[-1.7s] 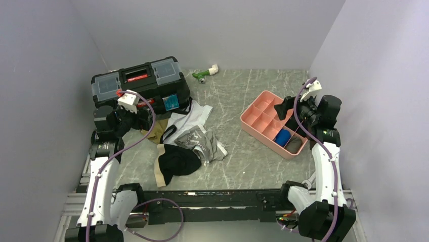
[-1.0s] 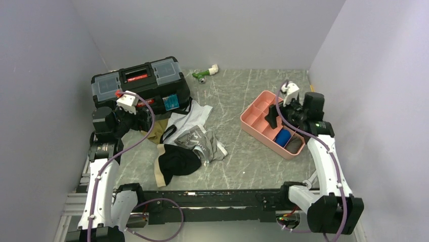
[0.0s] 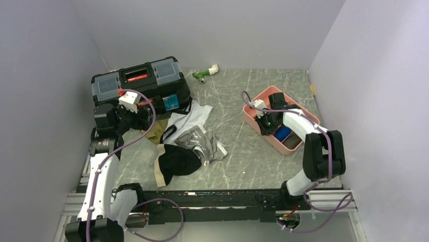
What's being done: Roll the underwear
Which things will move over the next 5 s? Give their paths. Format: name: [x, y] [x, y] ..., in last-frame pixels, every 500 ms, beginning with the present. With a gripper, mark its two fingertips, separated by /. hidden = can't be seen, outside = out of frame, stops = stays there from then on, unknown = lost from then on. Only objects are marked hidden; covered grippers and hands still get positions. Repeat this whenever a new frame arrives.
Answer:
grey underwear: [202, 144] [202, 144] [202, 144] [202, 144] [202, 144] [206, 142] [215, 135] [223, 133] [227, 133] stops
pink divided tray: [281, 120] [274, 111] [269, 104] stops
black underwear with beige waistband: [176, 164] [176, 164] [176, 164] [176, 164] [176, 164] [176, 164] [176, 164] [176, 164] [174, 165] [159, 167] [146, 167]
white underwear with black trim: [187, 122] [187, 122] [187, 122] [187, 122] [187, 122] [187, 123] [187, 124] [186, 125] [182, 128] [159, 135] [140, 137]
olive underwear: [156, 132] [156, 132] [156, 132] [156, 132] [156, 132] [156, 132] [156, 132] [156, 132] [153, 134] [132, 141] [115, 145]
robot's left gripper: [136, 109]/[155, 116] [139, 109]/[157, 117] [170, 119]/[181, 133] [178, 124]/[186, 140] [151, 128]/[164, 142] [147, 135]/[161, 148] [158, 131]/[168, 146] [183, 110]/[192, 125] [185, 127]/[188, 133] [148, 137]/[148, 137] [138, 129]/[149, 142]
robot's right gripper: [262, 134]/[263, 133] [261, 121]/[261, 121] [248, 122]/[253, 117] [242, 117]/[252, 105] [214, 149]/[217, 134] [205, 150]/[207, 143] [230, 129]/[230, 129] [245, 135]/[251, 126] [248, 138]/[256, 129] [247, 138]/[255, 129] [245, 140]/[253, 130]

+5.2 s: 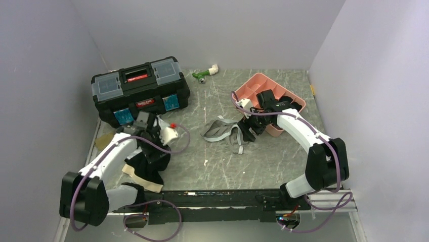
pink divided tray: [269, 104] [269, 104] [269, 104] [269, 104] [269, 103] [275, 95] stops
black underwear with beige waistband: [145, 168] [144, 160] [142, 137] stops
robot's left gripper: [151, 144]/[157, 159] [147, 145]/[147, 145] [125, 119]/[137, 127] [160, 114]/[171, 129] [196, 118]/[200, 134] [204, 118]/[207, 134] [202, 128]/[206, 141] [203, 135]/[203, 135] [204, 130]/[204, 130] [202, 127]/[202, 127] [202, 130]/[202, 130]
robot's right gripper: [244, 139]/[252, 129] [242, 137]/[250, 125] [236, 133]/[245, 121] [234, 135]/[243, 124] [248, 134]/[258, 125] [257, 121]/[268, 115] [248, 134]/[257, 125] [240, 137]/[248, 129] [237, 139]/[245, 130] [239, 142]/[245, 133] [236, 145]/[241, 138]

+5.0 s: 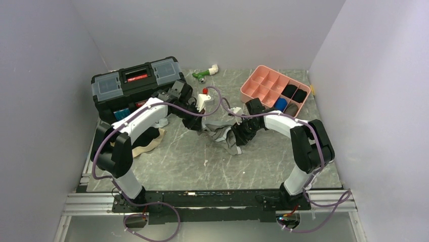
grey underwear: [224, 135] [216, 119] [221, 123] [221, 129] [221, 132] [221, 132] [221, 132] [220, 135] [219, 138] stops
robot's left gripper: [202, 131]/[202, 131] [194, 110]/[194, 110] [184, 131]/[187, 139] [178, 141]/[184, 156] [188, 126]/[195, 139] [183, 128]/[190, 139] [183, 129]/[189, 142] [182, 135]/[187, 149] [179, 127]/[186, 142] [191, 128]/[198, 139] [190, 133]/[199, 142]
robot's right gripper: [237, 144]/[242, 139] [243, 114]/[244, 114] [252, 133]/[257, 125] [251, 146]/[259, 134] [251, 129]/[260, 123] [248, 137]/[256, 130] [249, 143]/[257, 134] [247, 156]/[254, 145] [245, 135]/[254, 125] [244, 139]/[251, 132] [249, 143]/[257, 136]

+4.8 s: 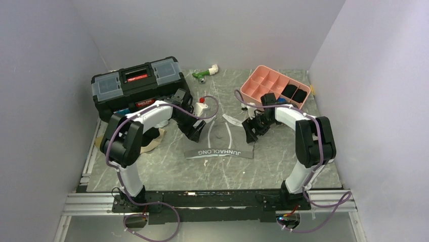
grey underwear: [219, 138] [220, 139] [219, 139] [217, 138] [215, 137] [217, 148] [219, 155] [219, 155] [221, 146] [224, 135] [225, 130]
robot's left gripper: [191, 132]/[199, 141] [192, 129]/[200, 138] [193, 121]/[199, 133] [179, 112]/[189, 126] [155, 112]/[169, 124] [152, 113]/[166, 125] [150, 111]/[165, 123] [141, 110]/[158, 120] [143, 111]/[159, 122] [151, 113]/[165, 124] [179, 117]/[188, 132]
robot's right gripper: [248, 142]/[255, 135] [252, 149]/[260, 141] [252, 151]/[260, 142] [244, 155]/[248, 144] [240, 159]/[242, 149] [231, 181]/[229, 168] [213, 138]/[216, 125] [201, 138]/[204, 130] [206, 127]/[212, 122] [221, 109]/[230, 105] [234, 125]/[241, 116]

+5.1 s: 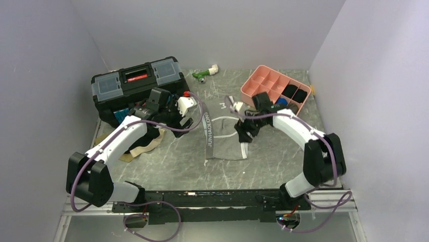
grey underwear: [225, 130] [225, 130] [225, 130] [224, 130] [224, 129] [223, 129] [223, 128] [223, 128] [223, 141] [227, 137] [222, 129]
robot's left gripper: [180, 116]/[189, 131] [179, 121]/[188, 136] [178, 121]/[187, 136] [177, 130]/[185, 145] [196, 143]/[197, 162] [208, 149]/[207, 164] [209, 152]/[208, 161] [211, 158]/[211, 158] [211, 174]/[211, 174] [208, 148]/[208, 148] [198, 125]/[198, 125]
robot's right gripper: [239, 141]/[244, 132] [242, 158]/[244, 148] [244, 160]/[245, 149] [245, 158]/[245, 156] [241, 156]/[241, 156] [243, 154]/[243, 153] [243, 153]/[244, 153] [244, 155]/[244, 155] [251, 165]/[251, 164] [246, 137]/[246, 137] [234, 113]/[234, 113]

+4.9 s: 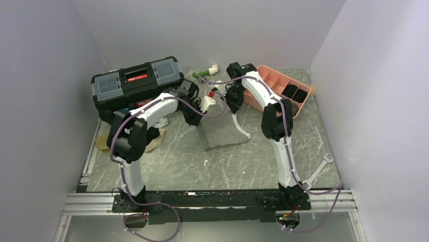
robot's left gripper: [199, 125]/[199, 125] [197, 122]/[197, 122] [193, 114]/[200, 122] [192, 113]/[202, 126] [199, 131]/[205, 146] [200, 131]/[205, 146] [200, 131]/[206, 147] [199, 133]/[205, 149] [198, 135]/[203, 151] [188, 118]/[197, 133] [174, 114]/[185, 125]
robot's right gripper: [234, 113]/[234, 113] [230, 114]/[231, 112] [231, 115]/[235, 109] [237, 124]/[242, 117] [239, 135]/[244, 129] [242, 133]/[247, 126] [241, 136]/[246, 128] [244, 140]/[250, 132] [246, 140]/[252, 131] [241, 132]/[248, 123] [222, 121]/[227, 115]

